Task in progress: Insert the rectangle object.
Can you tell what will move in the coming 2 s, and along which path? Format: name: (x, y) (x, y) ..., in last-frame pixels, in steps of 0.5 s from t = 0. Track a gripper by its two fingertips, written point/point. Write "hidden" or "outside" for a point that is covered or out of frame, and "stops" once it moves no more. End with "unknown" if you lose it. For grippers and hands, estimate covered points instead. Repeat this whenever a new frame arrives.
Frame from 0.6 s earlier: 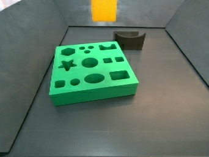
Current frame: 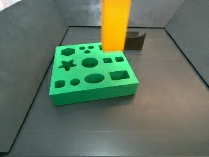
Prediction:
orange rectangular block: (115, 20) (125, 41) (123, 49) (126, 57) (126, 64)
gripper: (128, 2)/(109, 3) (137, 33)/(120, 33) (134, 41)/(119, 41) (137, 51)/(122, 51) (133, 60)/(120, 61)

